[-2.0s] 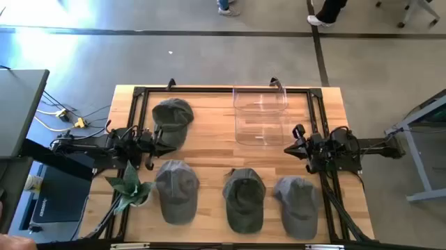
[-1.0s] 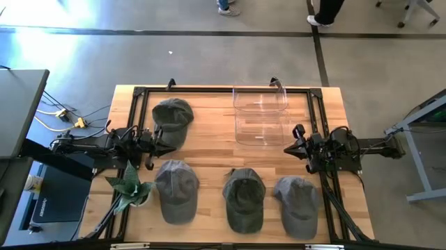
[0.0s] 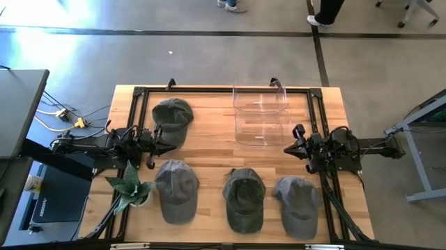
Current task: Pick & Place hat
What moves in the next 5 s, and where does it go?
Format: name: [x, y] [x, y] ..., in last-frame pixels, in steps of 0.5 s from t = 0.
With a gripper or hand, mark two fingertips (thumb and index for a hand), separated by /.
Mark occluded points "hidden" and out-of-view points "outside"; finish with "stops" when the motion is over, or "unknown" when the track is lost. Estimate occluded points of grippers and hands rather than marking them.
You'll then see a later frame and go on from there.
grey baseball cap: [298, 207] [298, 207] [298, 207] [298, 207] [298, 207] [298, 207] [298, 207] [296, 204] [290, 186] [270, 174] [261, 171]
robot's left gripper: [177, 148]/[177, 148] [177, 149]/[177, 149] [177, 150]/[177, 150] [177, 150]/[177, 150] [177, 149]/[177, 149] [177, 148]/[177, 148] [177, 148]/[177, 148] [177, 140]/[177, 140] [197, 139]/[197, 139] [235, 143]/[234, 146] [269, 145]/[260, 165]
robot's right gripper: [284, 151]/[284, 151] [284, 149]/[284, 149] [287, 137]/[287, 137] [293, 155]/[293, 155] [310, 189]/[310, 183] [305, 189]/[305, 178] [307, 193]/[306, 183] [305, 198]/[305, 197] [301, 195]/[301, 195] [275, 174]/[275, 174] [270, 173]/[270, 173]

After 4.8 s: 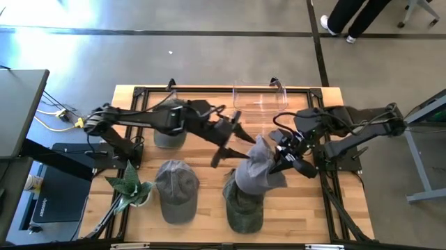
grey baseball cap: [260, 169] [262, 174] [262, 186] [255, 174] [252, 165] [253, 162] [256, 169] [269, 180] [268, 185] [265, 187] [261, 183]
robot's left gripper: [258, 145]/[252, 160] [272, 154]/[263, 172] [260, 172]/[259, 173] [251, 166]/[251, 166] [253, 154]/[253, 154] [250, 151]/[250, 151] [243, 155]/[240, 158] [262, 154]/[251, 167] [264, 162]/[251, 173] [253, 180]/[238, 186] [246, 183]/[230, 187]
robot's right gripper: [270, 173]/[270, 173] [270, 173]/[270, 173] [276, 176]/[276, 176] [283, 173]/[278, 166] [275, 171]/[270, 160] [277, 174]/[275, 171] [277, 175]/[277, 175] [273, 171]/[273, 171] [277, 174]/[277, 174] [271, 180]/[271, 180] [275, 173]/[275, 173]

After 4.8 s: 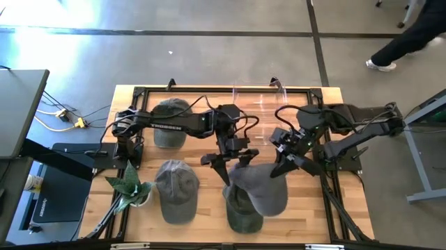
grey baseball cap: [262, 187] [259, 178] [258, 173] [264, 178] [265, 176] [261, 173] [255, 171] [246, 167] [238, 167] [239, 172] [245, 169]
robot's left gripper: [245, 184]/[229, 187] [250, 173]/[234, 178] [244, 165]/[235, 169] [250, 170]/[240, 175] [247, 170]/[242, 173] [233, 165]/[232, 165] [239, 162]/[239, 162] [240, 162]/[240, 162] [241, 172]/[241, 172] [241, 171]/[241, 171] [239, 168]/[239, 168]
robot's right gripper: [273, 176]/[273, 175] [278, 173]/[278, 173] [275, 169]/[275, 169] [276, 163]/[276, 163] [279, 159]/[279, 159] [284, 163]/[284, 163] [279, 157]/[278, 152] [277, 158]/[276, 145] [259, 151]/[254, 140] [259, 159]/[248, 155] [268, 166]/[256, 164]

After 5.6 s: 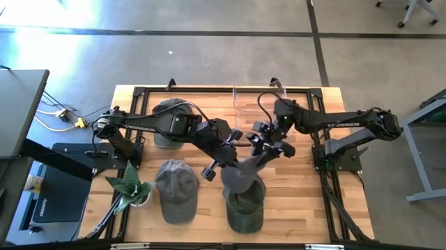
grey baseball cap: [242, 173] [248, 167] [247, 169] [251, 167] [254, 164] [256, 162] [256, 164] [248, 174] [240, 178] [244, 176] [250, 174]
robot's left gripper: [240, 167]/[240, 167] [238, 164]/[238, 164] [238, 164]/[238, 166] [250, 153]/[246, 164] [254, 148]/[249, 160] [254, 163]/[251, 169] [241, 169]/[240, 170] [242, 169]/[242, 169] [239, 166]/[239, 166] stops
robot's right gripper: [257, 167]/[251, 164] [267, 173]/[260, 170] [260, 164]/[259, 164] [260, 159]/[260, 158] [261, 156]/[261, 156] [262, 155]/[262, 155] [273, 161]/[272, 161] [269, 164]/[267, 162] [269, 165]/[258, 152] [280, 175]/[270, 168] [291, 175]/[290, 175]

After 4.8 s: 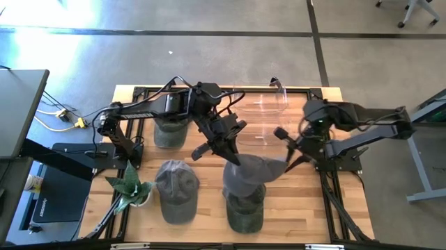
grey baseball cap: [250, 174] [249, 176] [242, 177] [242, 176] [241, 173] [249, 157] [250, 125] [251, 98] [257, 90] [260, 95] [262, 97]
hand on the left: outside outside outside outside outside outside outside [229, 249]/[231, 243] [231, 241]/[234, 234] [231, 240]/[235, 233] [228, 234]/[234, 226]
robot's left gripper: [239, 166]/[239, 166] [240, 166]/[240, 166] [241, 164]/[241, 164] [241, 165]/[241, 165] [239, 165]/[239, 165] [245, 152]/[245, 152] [249, 110]/[249, 110] [250, 88]/[250, 88] [256, 82]/[256, 82] [254, 92]/[254, 92] [252, 93]/[252, 93]
robot's right gripper: [286, 173]/[285, 172] [282, 174]/[280, 172] [272, 175]/[262, 167] [262, 170]/[253, 161] [263, 170]/[259, 166] [267, 154]/[266, 154] [260, 116]/[260, 116] [257, 88]/[257, 88] [264, 75]/[264, 75] [263, 85]/[263, 85] [263, 89]/[263, 89]

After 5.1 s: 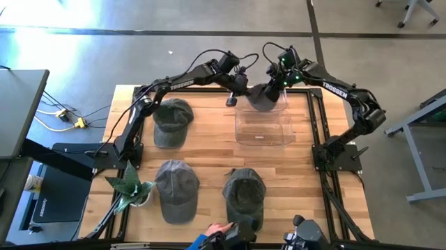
robot's left gripper: [250, 93]/[250, 94] [245, 80]/[244, 86] [245, 75]/[244, 81] [244, 76]/[244, 81] [241, 74]/[241, 79] [239, 78]/[239, 83] [238, 80]/[238, 85] [239, 82]/[239, 87] [241, 72]/[243, 78] [244, 74]/[244, 75] [245, 83]/[245, 83]
robot's right gripper: [263, 89]/[263, 89] [265, 84]/[265, 83] [260, 86]/[260, 86] [261, 87]/[262, 84] [260, 84]/[261, 81] [261, 88]/[262, 83] [263, 83]/[266, 76] [260, 82]/[261, 79] [260, 87]/[260, 86] [261, 90]/[261, 89] [262, 90]/[262, 90]

